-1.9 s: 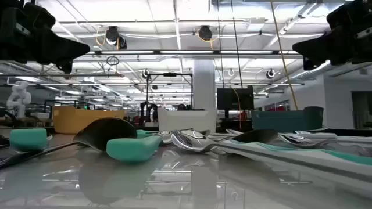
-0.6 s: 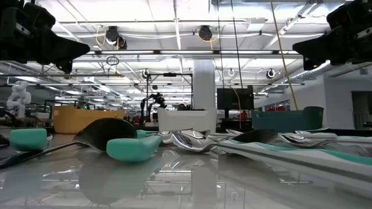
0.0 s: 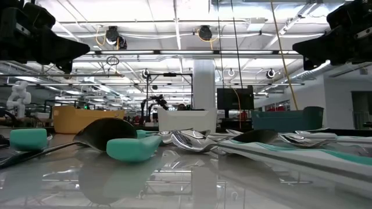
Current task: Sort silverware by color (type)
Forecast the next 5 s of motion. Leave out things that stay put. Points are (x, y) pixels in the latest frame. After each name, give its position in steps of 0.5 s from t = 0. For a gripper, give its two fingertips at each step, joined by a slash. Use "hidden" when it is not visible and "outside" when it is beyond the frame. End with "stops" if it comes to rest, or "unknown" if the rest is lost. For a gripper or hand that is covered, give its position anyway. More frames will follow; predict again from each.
robot's right gripper: (295, 55)/(295, 55) (295, 55)/(295, 55) (298, 45)/(298, 45) outside outside (309, 37)/(309, 37) outside/(359, 80) outside/(362, 99) outside/(367, 129) outside outside

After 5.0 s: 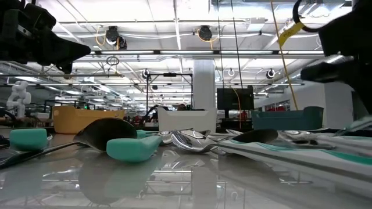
spoon with white and teal handle: (336, 140) (316, 98) (260, 65) (203, 45) (178, 33) (161, 23) (145, 18) (136, 15) (137, 15) (140, 16) (138, 9)
spoon with white and teal handle: (339, 133) (300, 102) (265, 115) (246, 140) stops
robot's left gripper: (89, 53)/(88, 52) (90, 51)/(88, 50) (90, 50)/(89, 48) (90, 45)/(89, 44) (90, 35)/(88, 34) (96, 33)/(87, 27) (107, 23)/(99, 16) (137, 25)/(130, 15) (152, 24)/(148, 17) (151, 24)/(148, 20) (150, 19)/(150, 18)
robot's right gripper: outside outside (320, 86)/(316, 87) (241, 79)/(239, 79) (182, 59)/(182, 59) (173, 52)/(174, 52) (143, 39)/(144, 40) (134, 43)/(135, 44) (135, 45)/(136, 45) (139, 41)/(140, 41) (141, 43)/(144, 44)

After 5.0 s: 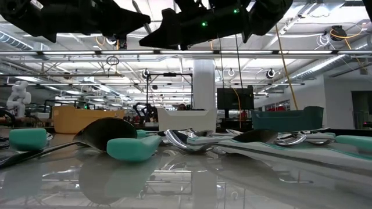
spoon with white and teal handle: (138, 9) (151, 1) hidden hidden hidden hidden hidden hidden (209, 40) (237, 74) (256, 83)
robot's left gripper: (150, 19)/(150, 18) outside outside outside outside outside outside (163, 26)/(162, 18) (162, 44)/(163, 39) (162, 50)/(163, 45) (162, 54)/(162, 49)
robot's right gripper: (141, 43)/(144, 44) (163, 28)/(166, 32) outside/(158, 3) outside outside outside outside (181, 4)/(182, 4) (228, 53)/(229, 52) (255, 72)/(256, 71) (276, 78)/(276, 77)

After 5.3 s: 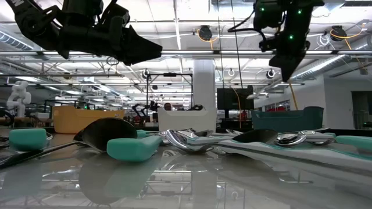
spoon with white and teal handle: (268, 88) (279, 97) (283, 110) (284, 113) (283, 113) (282, 114) hidden hidden hidden hidden hidden
robot's left gripper: (162, 54)/(162, 49) (162, 54)/(162, 49) (162, 54)/(162, 49) (162, 54)/(162, 48) (162, 54)/(162, 48) (162, 54)/(162, 48) (162, 54)/(162, 48) (161, 58)/(162, 52) (163, 49)/(160, 43) (168, 44)/(165, 36) (165, 65)/(159, 56)
robot's right gripper: (286, 79)/(287, 78) (298, 89)/(299, 88) (299, 102)/(300, 101) (298, 105)/(299, 104) (298, 105)/(298, 104) (295, 105)/(296, 103) (288, 103)/(292, 98) (259, 90)/(261, 89) (250, 85)/(247, 86) (246, 91)/(237, 95) (254, 124)/(241, 124)

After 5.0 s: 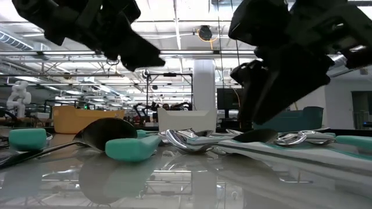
spoon with white and teal handle: (246, 140) (247, 140) (259, 121) (229, 44) (220, 46) (204, 26) (202, 8) (198, 7) (192, 8) (199, 7) (206, 6)
robot's left gripper: (165, 65)/(159, 56) (171, 76)/(162, 67) (173, 74)/(164, 68) (183, 58)/(178, 54) (186, 54)/(181, 51) (189, 47)/(184, 42) (194, 38)/(193, 29) (192, 36)/(195, 26) (226, 53)/(232, 46) (227, 41)/(234, 32) (227, 23)/(234, 8)
robot's right gripper: (254, 124)/(241, 124) (258, 158)/(248, 153) (240, 119)/(237, 118) (225, 46)/(224, 46) (214, 50)/(214, 50) (196, 25)/(197, 26) (194, 6)/(195, 6) (191, 4)/(191, 5) (185, 4)/(185, 4) outside outside

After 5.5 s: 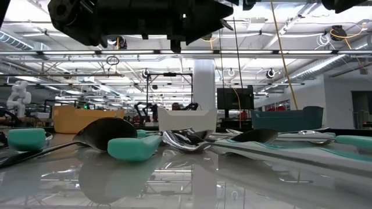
spoon with white and teal handle: (212, 5) (212, 22) (212, 42) (215, 65) (216, 63) (217, 64) (238, 67) (243, 58) (244, 43) (246, 26) (246, 13)
spoon with teal handle: (31, 140) (31, 140) (31, 140) (31, 140) (31, 140) (31, 140) (31, 140) (31, 140) (28, 140) (24, 141) (21, 142)
robot's left gripper: (226, 22)/(231, 13) (229, 29)/(229, 28) (220, 86)/(220, 86) (208, 100)/(208, 100) (208, 101)/(208, 101) (208, 100)/(208, 100) (208, 94)/(210, 93) (212, 68)/(213, 66) (217, 47)/(220, 42) (219, 41)/(223, 36) (222, 35)/(222, 34)
robot's right gripper: outside outside outside (221, 9)/(226, 14) (222, 16)/(224, 21) (227, 19)/(227, 20) (246, 25)/(246, 26) (265, 18)/(265, 20) outside outside outside

